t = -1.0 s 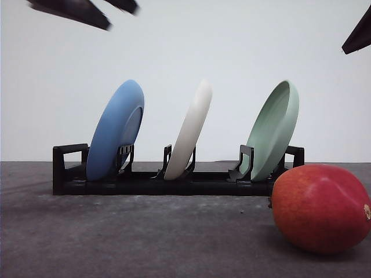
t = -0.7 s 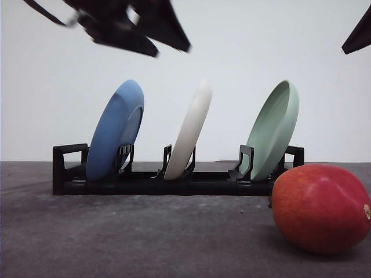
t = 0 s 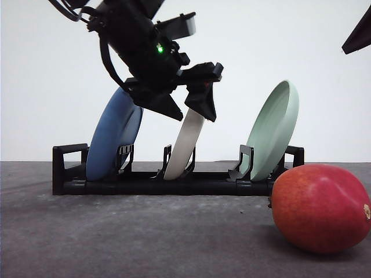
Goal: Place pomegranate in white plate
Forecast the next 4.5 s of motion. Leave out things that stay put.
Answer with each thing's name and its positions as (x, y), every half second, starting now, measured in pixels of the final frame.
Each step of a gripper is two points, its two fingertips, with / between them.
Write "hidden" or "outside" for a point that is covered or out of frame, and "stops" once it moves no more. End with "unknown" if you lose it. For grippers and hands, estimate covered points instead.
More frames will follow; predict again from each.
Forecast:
white plate: (189, 130) (187, 130) (185, 129) (185, 101) (168, 82) (147, 65) (125, 86) (122, 169) (121, 221) (119, 224)
robot's left gripper: (193, 121)/(214, 122) (202, 123)/(208, 123) (206, 121)/(206, 121) (203, 90)/(203, 90) (203, 30)/(203, 30) (175, 10)/(175, 10) (128, 82)/(128, 82) (109, 186)/(109, 186) (112, 199)/(88, 244) (112, 146)/(116, 144)

